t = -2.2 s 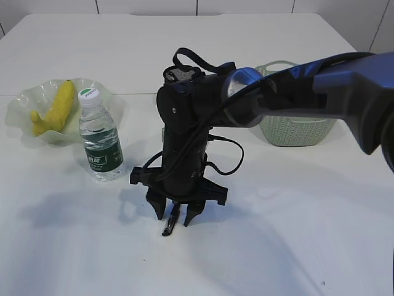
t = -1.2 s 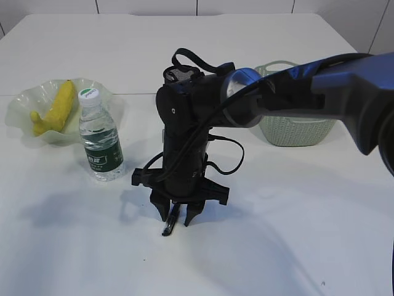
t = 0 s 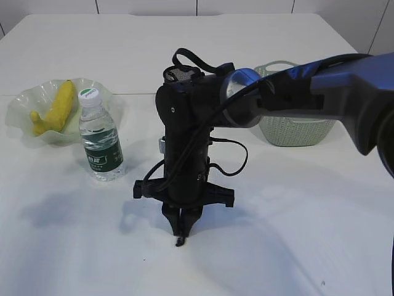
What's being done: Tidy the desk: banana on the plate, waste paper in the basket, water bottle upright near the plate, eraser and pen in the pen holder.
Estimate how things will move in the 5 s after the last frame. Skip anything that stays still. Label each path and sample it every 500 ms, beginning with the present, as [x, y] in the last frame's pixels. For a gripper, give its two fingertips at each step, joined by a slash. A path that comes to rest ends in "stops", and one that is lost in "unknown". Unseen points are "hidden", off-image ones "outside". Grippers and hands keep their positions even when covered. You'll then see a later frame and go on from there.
clear pen with black grip: [183, 210] [193, 181] [211, 170] [226, 159] [238, 167] [236, 181] [225, 192] [231, 189] [224, 165] [214, 166] [211, 162]
robot's left gripper: outside outside outside outside outside [27, 154]/[51, 158] [105, 155]/[129, 159] [151, 128]/[176, 129] [171, 113]/[196, 102] [175, 106]/[198, 88] [181, 112]/[202, 94]
robot's right gripper: [177, 234]/[182, 234] [191, 205]/[195, 204] [218, 199]/[223, 197] [235, 175]/[240, 173] [267, 212]/[272, 209] [257, 225]/[262, 221] [253, 235]/[257, 230] [258, 230]/[262, 226] [246, 200]/[250, 197] [240, 204]/[245, 200] [234, 209]/[239, 206]

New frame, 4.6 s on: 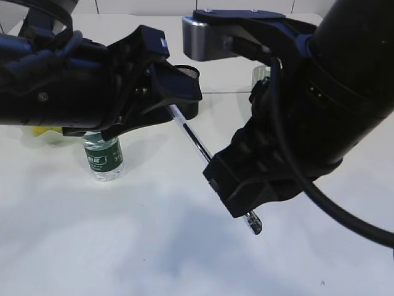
clear pen with black grip: [212, 166] [211, 161] [210, 155] [209, 150] [193, 145] [176, 140] [162, 81] [147, 20] [142, 18] [138, 19] [136, 19]
robot's left gripper: [176, 105]/[199, 87] [182, 111]/[200, 96] [189, 103]/[192, 100] [186, 89]/[189, 87] [182, 98]/[184, 97] [173, 73]/[175, 72] outside outside outside outside outside
robot's right gripper: [237, 207]/[242, 203] [234, 209]/[239, 206] [231, 212]/[236, 208] [234, 186]/[239, 182] [235, 153]/[254, 141] [239, 147]/[260, 132] [243, 144]/[265, 128] [244, 145]/[265, 128] [251, 139]/[271, 121] [227, 119]/[246, 101] [205, 160]/[225, 144]

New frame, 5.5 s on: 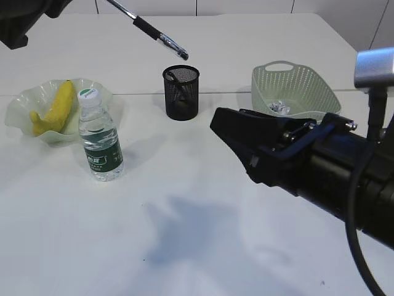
clear pen with black grip: [137, 20] [142, 25] [146, 29] [150, 33] [153, 36] [156, 38] [161, 39] [161, 35] [159, 36] [157, 43] [156, 50]
robot's left gripper: outside outside outside outside outside outside [116, 1]/outside [117, 2]/outside [117, 8]/outside [117, 16]/[143, 4] [57, 42]/[85, 41]
robot's right gripper: [214, 125]/[233, 125] [166, 132]/[179, 139] [167, 83]/[174, 100] [177, 49]/[180, 71] [177, 34]/[178, 58] [174, 41]/[175, 61] [185, 41]/[184, 47] [186, 38]/[185, 43] [185, 39]/[185, 43] [184, 40]/[184, 44] [182, 47]/[182, 51]

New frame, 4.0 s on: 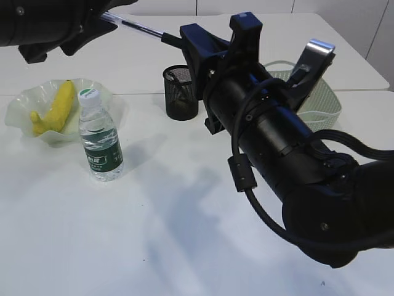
clear pen with black grip: [159, 35] [157, 42] [156, 50] [155, 57] [165, 63] [183, 55] [216, 23] [221, 15] [212, 30] [205, 41] [201, 61]
robot's left gripper: [117, 8]/outside [118, 14]/[144, 1] [65, 38]/[92, 38] outside outside outside outside outside outside outside outside
robot's right gripper: [185, 39]/[185, 43] [184, 39]/[184, 43] [182, 47]/[182, 51] [182, 53]/[182, 56] [190, 59]/[191, 63] [203, 46]/[205, 49] [236, 0]/[239, 3] outside [217, 13]/[219, 14] [207, 28]/[210, 28] [206, 46]/[209, 46]

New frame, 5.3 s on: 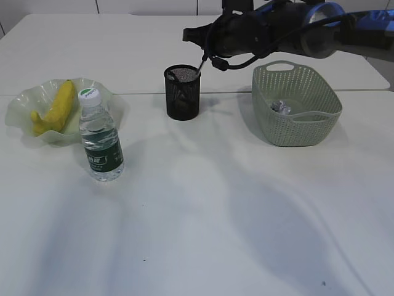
clear pen with black grip: [198, 72] [190, 84] [183, 93] stops
robot's right gripper: [206, 46]/[209, 46] [201, 37]/[214, 38] [203, 40]/[216, 42] [219, 57]/[232, 57] [228, 78]/[241, 77] [282, 58]/[296, 57] [341, 61]/[357, 60] outside outside outside outside

